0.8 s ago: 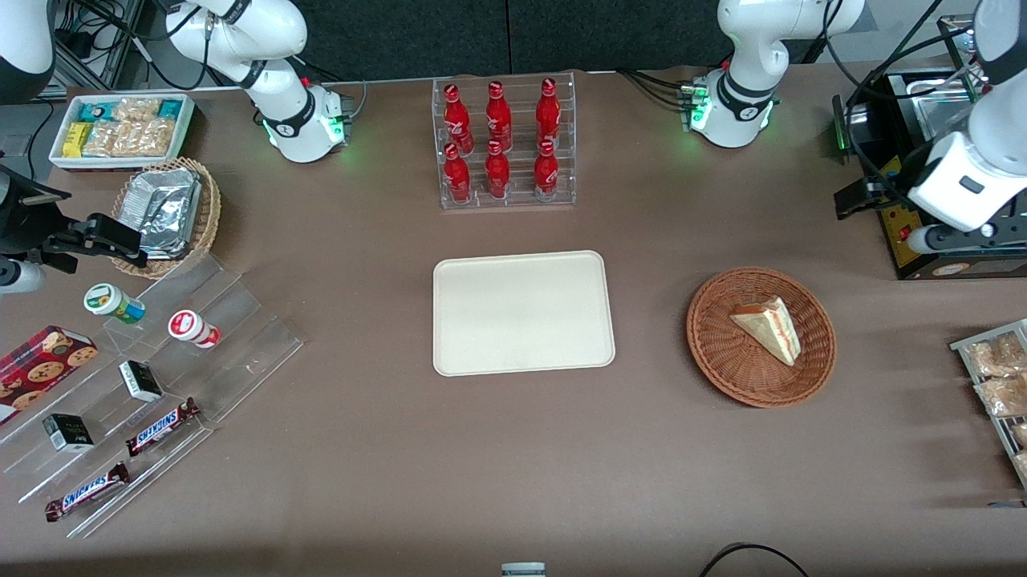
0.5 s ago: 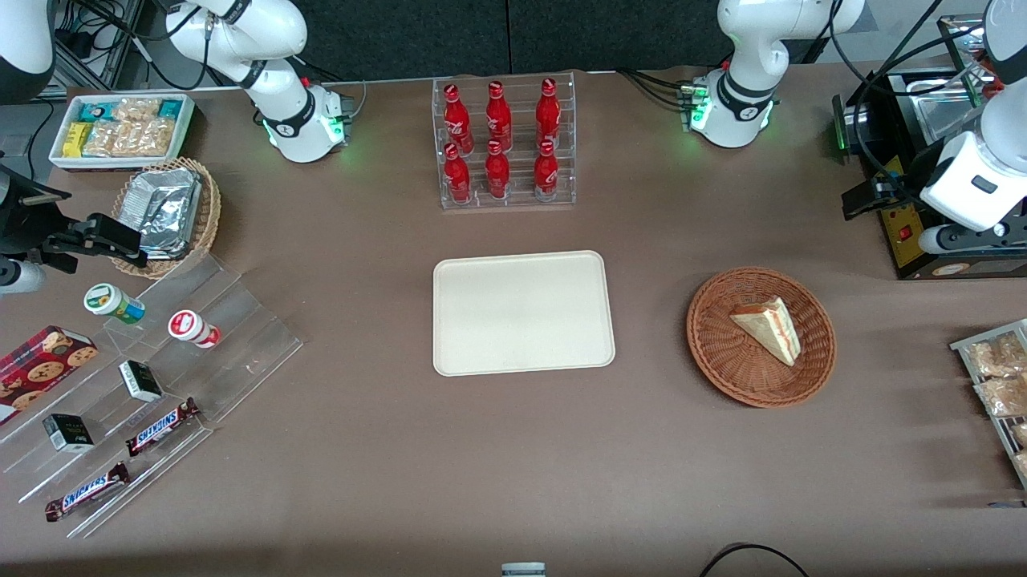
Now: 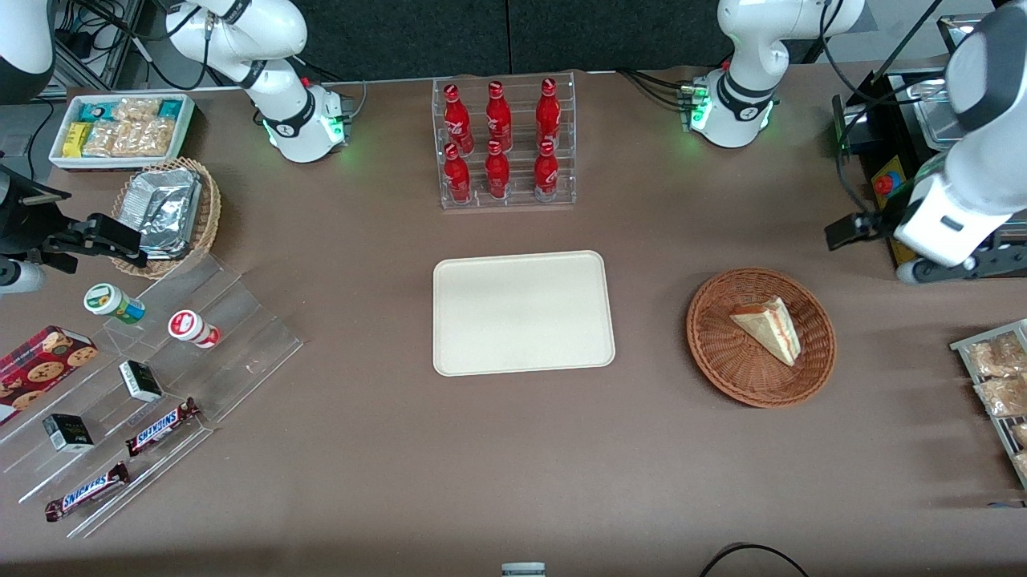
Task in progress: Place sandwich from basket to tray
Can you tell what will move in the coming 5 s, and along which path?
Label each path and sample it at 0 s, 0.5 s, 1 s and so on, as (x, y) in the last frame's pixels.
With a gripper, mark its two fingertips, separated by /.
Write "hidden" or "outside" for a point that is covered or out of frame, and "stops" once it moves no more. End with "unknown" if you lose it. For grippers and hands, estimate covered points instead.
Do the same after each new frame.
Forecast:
triangular sandwich: (770, 329) (770, 329) (770, 329) (770, 329) (770, 329) (770, 329) (761, 327) (731, 323) (632, 315) (564, 312) (541, 314)
gripper: (832, 246)/(891, 236) (803, 285)/(854, 269) (782, 316)/(819, 290) (772, 326)/(803, 296) (764, 330)/(792, 300) (761, 328)/(781, 303) (768, 315)/(776, 305) (726, 307)/(732, 302) (640, 285)/(648, 283) (556, 279)/(564, 278) (540, 295)/(547, 294)

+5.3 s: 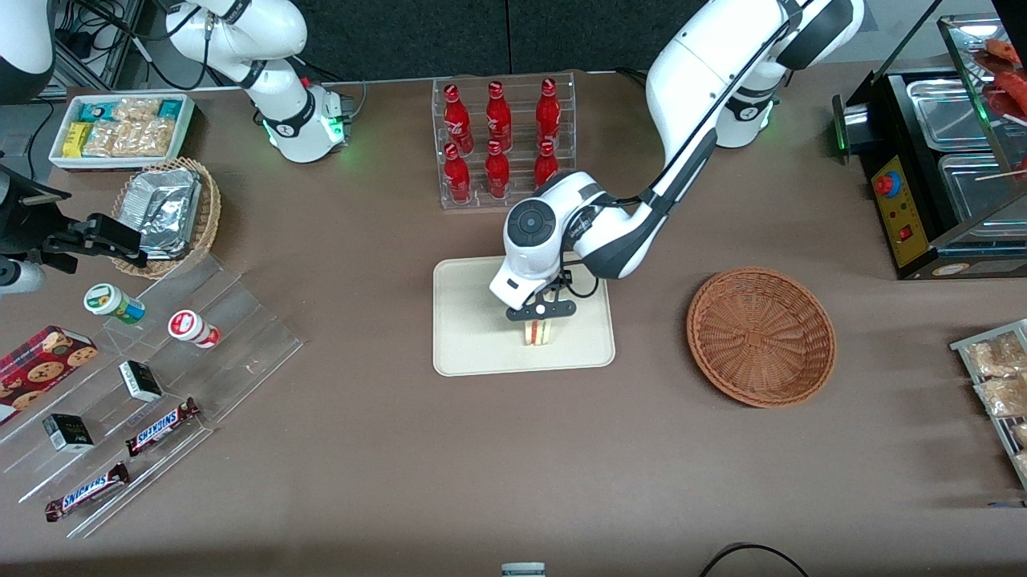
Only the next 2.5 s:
gripper: (537, 295)/(543, 294) (525, 300)/(551, 297) (524, 308)/(568, 298) (587, 345)/(632, 329) (670, 338)/(721, 326) (743, 274)/(803, 270)

